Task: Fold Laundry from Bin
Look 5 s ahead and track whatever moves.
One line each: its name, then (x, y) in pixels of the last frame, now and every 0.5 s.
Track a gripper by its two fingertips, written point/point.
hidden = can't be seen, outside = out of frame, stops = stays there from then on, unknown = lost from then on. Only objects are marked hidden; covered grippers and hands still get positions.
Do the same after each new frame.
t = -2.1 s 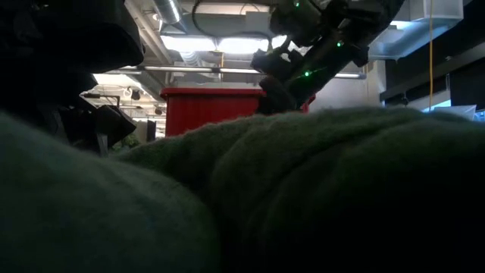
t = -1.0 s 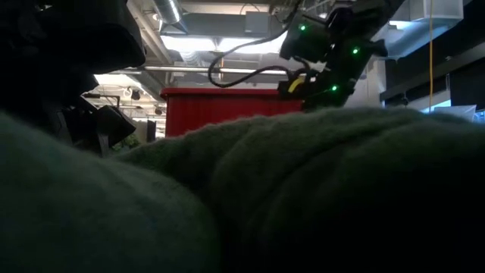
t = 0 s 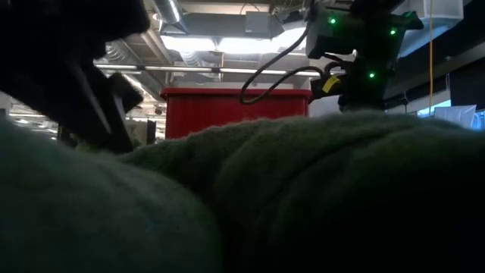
green garment: (239, 197) (239, 197) (239, 197) (239, 197) (239, 202) (238, 205) stops
left gripper: (121, 156)/(134, 152) (157, 129)/(161, 126) (163, 168)/(155, 165) (165, 173)/(154, 171) (167, 178)/(155, 176) (168, 146)/(147, 161) (160, 160)/(144, 167) (152, 174)/(141, 174) (146, 180)/(138, 177) (146, 176)/(137, 174) (151, 170)/(142, 169)
right gripper: (356, 171)/(362, 171) (359, 167)/(365, 167) (343, 164)/(349, 164) (338, 163)/(344, 163) (333, 161)/(339, 161) (314, 143)/(320, 144) (311, 155)/(317, 155) (309, 167)/(315, 167) (310, 157)/(316, 157) (298, 145)/(305, 145) (284, 154)/(291, 155)

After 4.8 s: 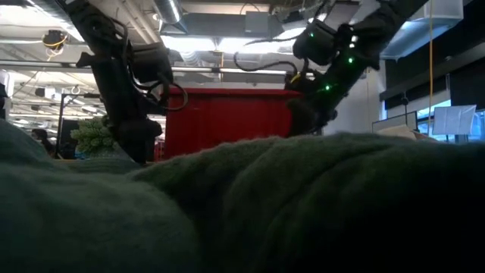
left gripper: (150, 171)/(141, 170) (152, 168)/(143, 168) (153, 165)/(145, 167) (155, 159)/(147, 163) (161, 158)/(147, 163) (170, 149)/(155, 155) (197, 111)/(189, 111) (201, 96)/(196, 97) (206, 86)/(202, 88) (211, 79)/(206, 82) (210, 75)/(205, 79)
right gripper: (282, 155)/(289, 155) (286, 152)/(294, 154) (291, 149)/(298, 152) (297, 141)/(303, 146) (303, 130)/(308, 134) (308, 118)/(311, 120) (308, 99)/(311, 101) (346, 96)/(350, 98) (374, 115)/(379, 118) (395, 151)/(403, 152) (381, 144)/(389, 147)

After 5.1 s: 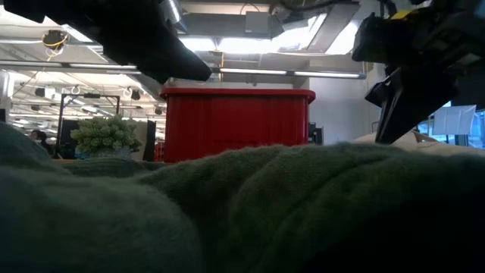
left gripper: (210, 74)/(205, 79) (195, 74)/(157, 85) (217, 74)/(174, 90) (233, 72)/(178, 94) (229, 55)/(169, 84) (227, 52)/(164, 81) (236, 62)/(175, 85) (248, 84)/(188, 92) (258, 100)/(239, 103) (271, 104)/(264, 108) (284, 108)/(278, 112)
right gripper: (376, 141)/(385, 143) (381, 135)/(389, 139) (392, 148)/(400, 151) (393, 150)/(401, 153) (391, 150)/(400, 153) (397, 163)/(406, 165) (383, 181)/(397, 184) (376, 186)/(387, 188) (345, 160)/(353, 162) (309, 129)/(315, 132) (302, 121)/(308, 125)

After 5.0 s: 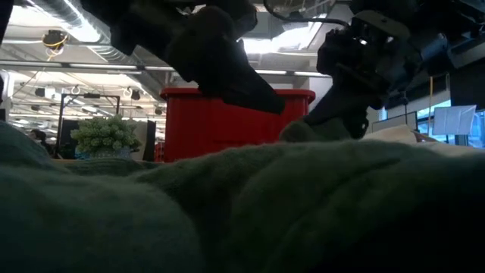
green garment: (236, 209) (235, 212) (234, 212) (222, 205) (199, 191) (189, 184) (190, 184) (190, 184) (190, 183) (190, 183) (195, 180)
left gripper: (284, 108)/(278, 112) (265, 78)/(258, 85) (149, 151)/(155, 150) (79, 191)/(92, 187) (82, 183)/(97, 178) (85, 157)/(111, 150) (140, 77)/(150, 74) (138, 97)/(196, 99) (153, 133)/(193, 129) (168, 169)/(191, 159) (153, 157)/(173, 147)
right gripper: (302, 121)/(308, 125) (299, 133)/(305, 137) (311, 150)/(318, 153) (328, 165)/(335, 168) (341, 170)/(348, 174) (339, 169)/(347, 172) (339, 169)/(347, 172) (339, 169)/(347, 172) (339, 169)/(347, 172) (339, 169)/(346, 172) (318, 150)/(324, 153)

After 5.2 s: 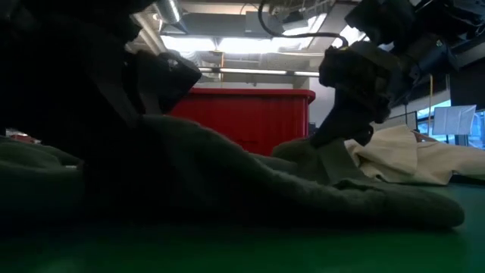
green garment: (197, 178) (168, 147) (157, 145) (158, 147) (154, 143) (154, 149) (154, 150) (154, 154) (154, 158) stops
left gripper: (145, 149)/(165, 139) (120, 70)/(143, 60) (105, 70)/(126, 60) (115, 85)/(130, 73) (128, 96)/(132, 81) (120, 106)/(124, 90) (115, 109)/(119, 92) (111, 120)/(116, 103) (108, 131)/(113, 113) (107, 133)/(111, 116) (104, 133)/(109, 116)
right gripper: (309, 142)/(315, 146) (288, 119)/(294, 122) (283, 109)/(288, 112) (286, 118)/(291, 122) (283, 116)/(290, 119) (312, 149)/(327, 154) (306, 118)/(332, 150) (295, 143)/(316, 169) (295, 144)/(303, 152) (300, 145)/(308, 157) (296, 152)/(316, 176)

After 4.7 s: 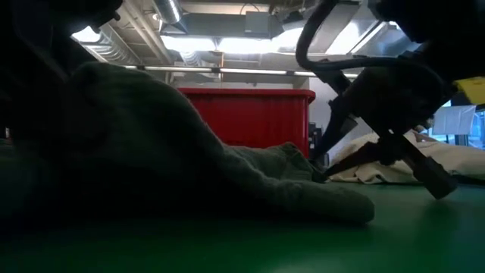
green garment: (154, 159) (154, 159) (154, 160) (149, 157) (135, 148) (120, 138) (115, 143) (111, 152) (112, 156) (112, 160) (112, 161)
left gripper: (106, 133)/(111, 116) (103, 133)/(108, 116) (95, 141)/(100, 123) (77, 128)/(84, 112) (45, 86)/(56, 73) (14, 43)/(28, 34) outside outside outside (9, 95)/(31, 93) (23, 95)/(57, 102)
right gripper: (311, 157)/(321, 176) (283, 147)/(312, 175) (276, 139)/(291, 153) (264, 137)/(271, 142) (245, 145)/(252, 149) (227, 152)/(233, 156) (219, 154)/(225, 158) (214, 154)/(221, 158) stops

